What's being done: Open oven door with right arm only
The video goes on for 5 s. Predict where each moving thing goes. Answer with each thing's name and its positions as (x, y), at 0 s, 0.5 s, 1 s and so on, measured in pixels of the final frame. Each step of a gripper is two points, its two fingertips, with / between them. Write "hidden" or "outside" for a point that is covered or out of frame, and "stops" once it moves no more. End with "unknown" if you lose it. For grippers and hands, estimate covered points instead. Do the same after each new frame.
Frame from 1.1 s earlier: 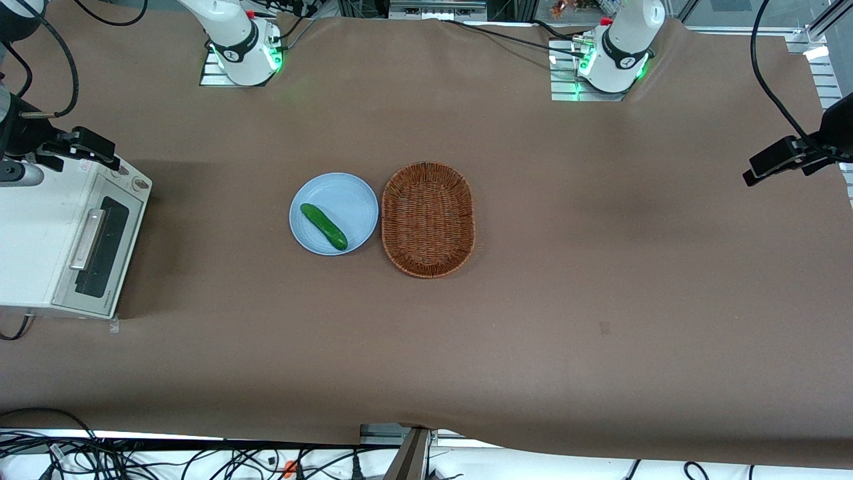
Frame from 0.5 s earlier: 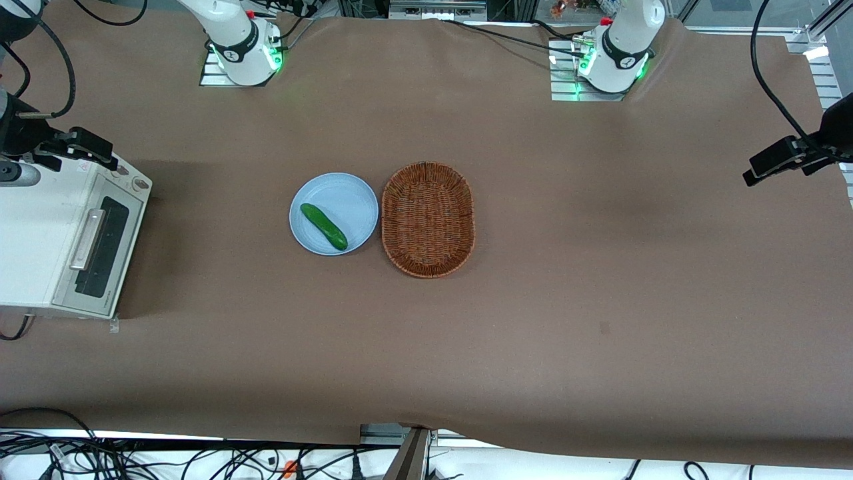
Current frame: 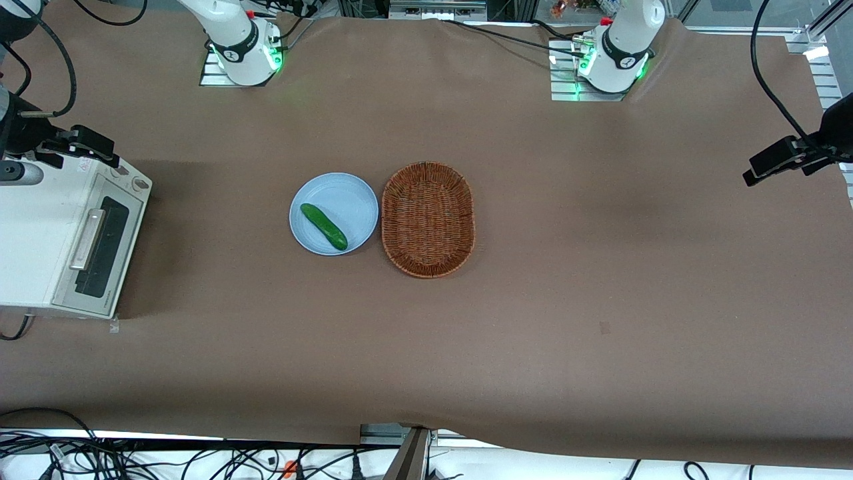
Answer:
gripper: (64, 163)/(115, 163) (66, 159)/(115, 159) (94, 161)/(105, 161) (93, 159)/(93, 159) (87, 159)/(88, 159) (67, 166)/(68, 166) (57, 198)/(57, 198) (77, 225)/(78, 225) (85, 235)/(85, 235) stops

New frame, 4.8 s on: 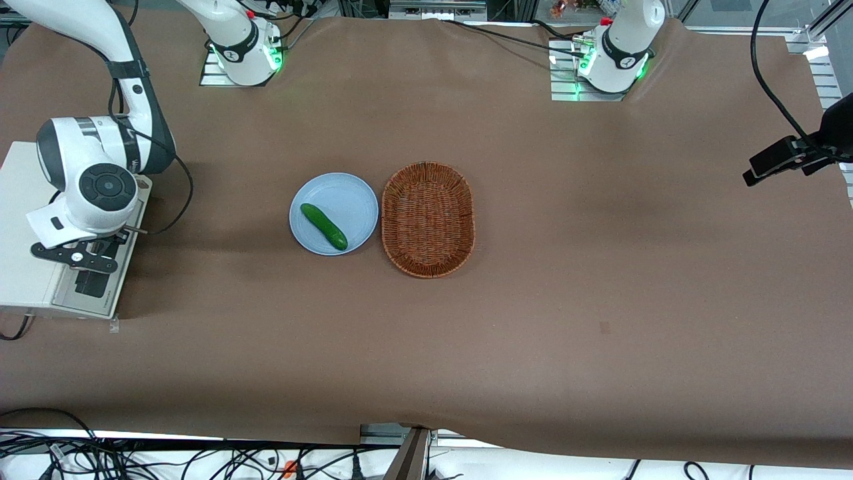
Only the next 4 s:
oven door with glass window: (100, 248) (109, 248) (128, 252) (138, 255) (147, 257) (156, 260) stops
gripper: (85, 237)/(86, 237) (104, 239)/(105, 240) (146, 248)/(146, 248) (185, 262)/(185, 262) (195, 263)/(195, 263) (215, 261)/(215, 261) (183, 247)/(194, 250) (64, 199)/(113, 198) (60, 158)/(110, 159)

